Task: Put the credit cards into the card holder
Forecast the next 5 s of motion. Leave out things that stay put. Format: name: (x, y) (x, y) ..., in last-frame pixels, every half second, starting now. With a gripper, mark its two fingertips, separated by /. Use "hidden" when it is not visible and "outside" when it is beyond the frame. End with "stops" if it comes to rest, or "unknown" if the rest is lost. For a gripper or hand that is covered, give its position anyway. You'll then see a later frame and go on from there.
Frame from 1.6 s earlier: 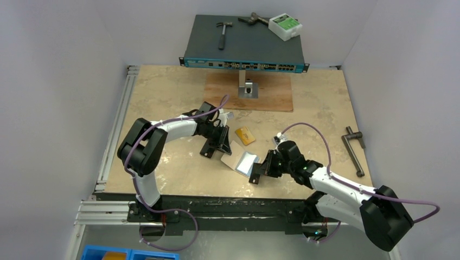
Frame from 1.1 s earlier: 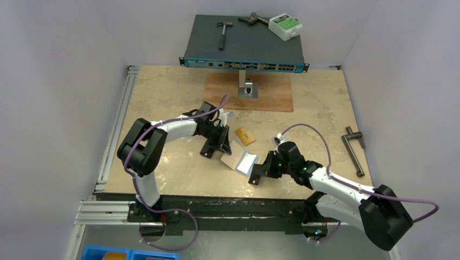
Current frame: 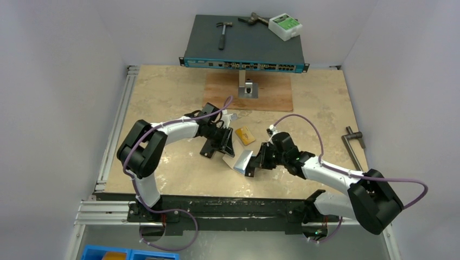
black credit card: (251, 167) (246, 163) (241, 160) (238, 157) (239, 158) (243, 163) (248, 171) (252, 177) stops
robot's right gripper: (251, 164)/(251, 164) (245, 157)/(245, 157) (241, 157)/(242, 157) (238, 156)/(238, 156) (237, 155)/(238, 155) (249, 164)/(250, 164) (253, 174)/(254, 174) (253, 175)/(253, 175) stops

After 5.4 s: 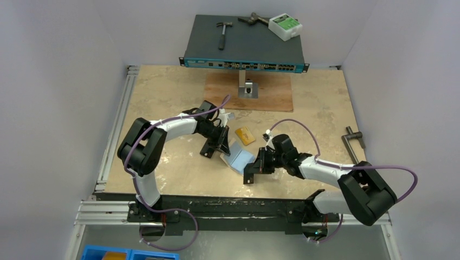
black credit card: (249, 174) (247, 167) (241, 162) (239, 161) (243, 163) (244, 166) (244, 165) (246, 160) stops
robot's left gripper: (230, 154)/(230, 154) (230, 155)/(231, 155) (228, 150)/(236, 150) (228, 152)/(233, 152) (230, 157)/(231, 157) (232, 160)/(233, 160) (235, 160)/(235, 160) (232, 150)/(232, 150) (232, 156)/(236, 152) (227, 142)/(238, 143) (221, 148)/(228, 150)
robot's right gripper: (248, 171)/(249, 171) (246, 165)/(247, 165) (240, 159)/(241, 159) (239, 158)/(240, 158) (244, 161)/(244, 161) (244, 164)/(245, 164) (244, 164)/(244, 164) (246, 158)/(247, 158) stops

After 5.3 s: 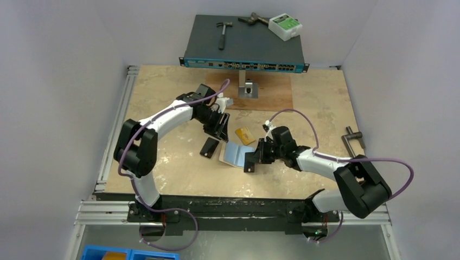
black credit card: (249, 162) (249, 159) (249, 155) (248, 155) (247, 153) (246, 151) (246, 151) (246, 154) (246, 156) (248, 155) (250, 155)
robot's left gripper: (222, 139)/(228, 141) (219, 133)/(228, 145) (204, 124)/(210, 142) (212, 143)/(207, 166) (225, 143)/(217, 157) (225, 151)/(221, 156) (232, 158)/(228, 162) (230, 147)/(223, 158) (234, 153)/(229, 160) (232, 160)/(228, 165) (232, 161)/(228, 165)
robot's right gripper: (250, 160)/(251, 160) (250, 154)/(251, 154) (249, 152)/(250, 152) (248, 152)/(249, 152) (246, 150)/(247, 150) (246, 150)/(247, 150) (247, 151)/(248, 151) (247, 151)/(248, 151) (246, 152)/(246, 152) (249, 152)/(249, 152) (251, 151)/(251, 152)

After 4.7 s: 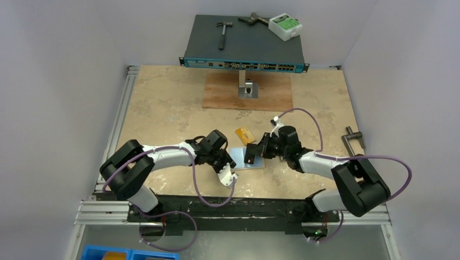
robot's right gripper: (250, 151)/(251, 151) (250, 153)/(251, 153) (249, 153)/(250, 153) (248, 156)/(248, 156) (246, 156)/(246, 156) (245, 156)/(245, 156) (245, 154)/(252, 155) (245, 155)/(254, 155) (247, 156)/(256, 156) (242, 159)/(250, 158) (239, 160)/(247, 158)

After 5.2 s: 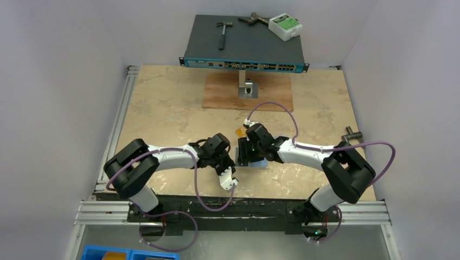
robot's left gripper: (233, 163)/(233, 163) (230, 161)/(230, 162) (230, 161)/(230, 162) (230, 161)/(230, 162) (228, 154)/(223, 160) (237, 132)/(233, 138) (236, 128)/(234, 135) (233, 124)/(234, 131) (230, 127)/(231, 134) stops
robot's right gripper: (238, 160)/(248, 158) (239, 156)/(248, 155) (237, 156)/(246, 155) (236, 156)/(245, 156) (245, 122)/(255, 122) (246, 131)/(258, 131) (246, 131)/(257, 132) (246, 132)/(258, 132) (244, 135)/(254, 134) (246, 134)/(253, 133) (255, 133)/(261, 134)

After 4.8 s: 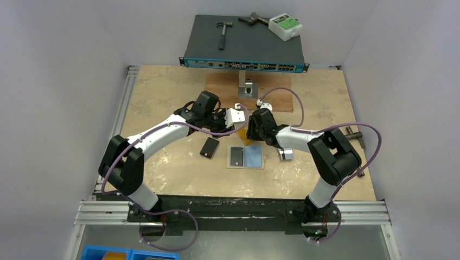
gold credit card: (245, 136) (253, 134) (254, 135) (254, 136) (252, 132) (250, 128) (248, 127) (247, 126) (245, 123) (243, 121) (240, 121)
robot's left gripper: (229, 127)/(230, 134) (228, 128)/(229, 135) (228, 130)/(229, 137) (229, 130)/(230, 137) (232, 130)/(234, 137) (234, 125)/(236, 129) (237, 126)/(239, 127) (238, 124)/(239, 124) (236, 125)/(237, 125) (236, 123)/(237, 123) (237, 121)/(237, 121)
robot's right gripper: (249, 134)/(256, 134) (256, 134)/(261, 135) (259, 135)/(260, 135) (260, 139)/(260, 139) (256, 134)/(256, 135) (258, 124)/(258, 124) (255, 124)/(255, 124) (251, 127)/(251, 127) (252, 124)/(252, 124) (250, 122)/(250, 122) (246, 123)/(247, 123)

